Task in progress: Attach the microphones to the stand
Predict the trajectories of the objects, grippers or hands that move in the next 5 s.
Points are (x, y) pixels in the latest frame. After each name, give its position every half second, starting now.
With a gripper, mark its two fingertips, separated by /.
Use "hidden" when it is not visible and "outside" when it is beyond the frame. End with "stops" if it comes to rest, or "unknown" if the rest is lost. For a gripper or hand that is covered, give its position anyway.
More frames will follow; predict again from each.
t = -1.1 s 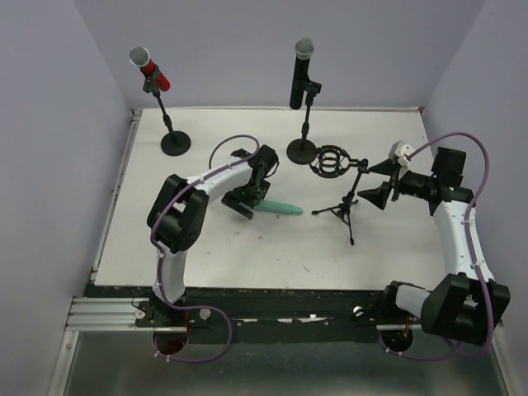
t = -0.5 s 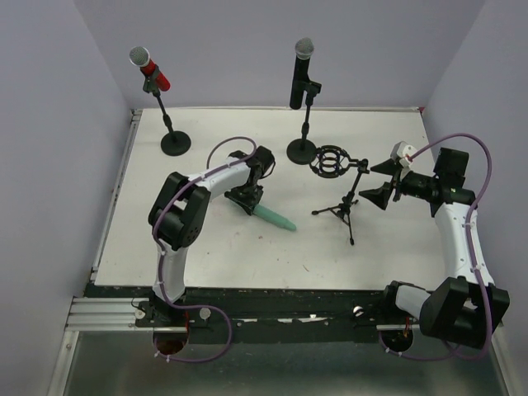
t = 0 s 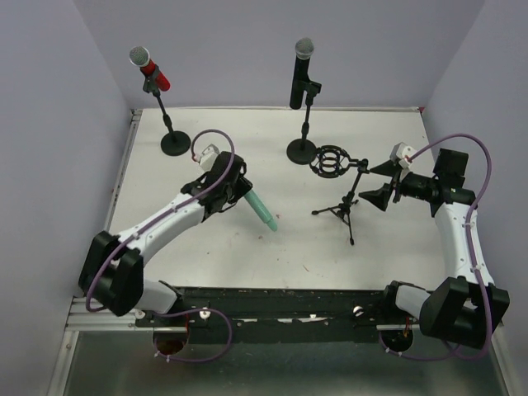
mint green microphone: (255, 203) (259, 151) (302, 120) (324, 114) (328, 125) (329, 144) (329, 158) (329, 165) (329, 165) (333, 153) (342, 124)
black tripod stand with shock mount: (341, 192) (341, 192) (341, 192) (341, 192) (341, 192) (341, 192) (341, 192) (341, 192) (341, 192) (344, 182) (351, 156)
robot's left gripper: (242, 190)/(249, 184) (262, 138)/(270, 145) (305, 106)/(312, 117) (328, 99)/(334, 109) (333, 108)/(339, 117) (333, 136)/(338, 144) (324, 136)/(339, 156) (267, 137)/(289, 165) (208, 189)/(234, 210) (206, 188)/(233, 210) (204, 187)/(231, 208)
robot's right gripper: (360, 193)/(371, 170) (359, 196)/(370, 173) (359, 199)/(368, 176) (358, 201)/(367, 177) (358, 202)/(367, 179) (358, 201)/(367, 178) (358, 203)/(366, 180) (357, 198)/(367, 174) (355, 186)/(361, 162) (349, 183)/(349, 178) (358, 146)/(358, 145)

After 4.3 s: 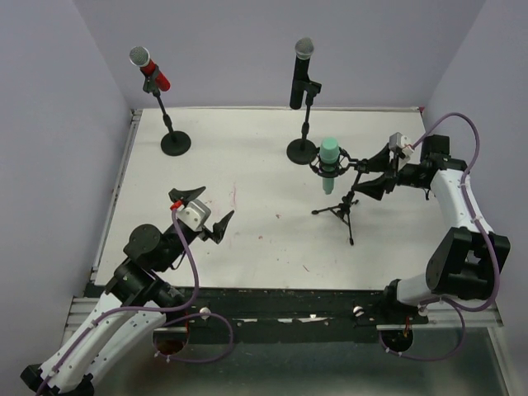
mint green microphone: (329, 165) (338, 136) (347, 106) (354, 89) (359, 92) (365, 92) stops
black tripod stand with shock mount: (341, 192) (348, 166) (355, 140) (360, 124) (364, 127) (367, 127) stops
robot's left gripper: (207, 188)/(233, 210) (206, 187)/(232, 210) (204, 186)/(231, 207) (202, 185)/(229, 204) (201, 184)/(228, 203) (200, 184)/(227, 203) (198, 185)/(226, 204) (194, 182)/(223, 198) stops
robot's right gripper: (352, 186)/(354, 168) (351, 173)/(351, 173) (366, 120)/(366, 120) (366, 110)/(366, 109) (367, 117)/(370, 113) (364, 127)/(378, 111) (377, 133)/(398, 120) (387, 150)/(410, 147) (380, 168)/(401, 168) (397, 157)/(418, 167) (392, 159)/(412, 168)

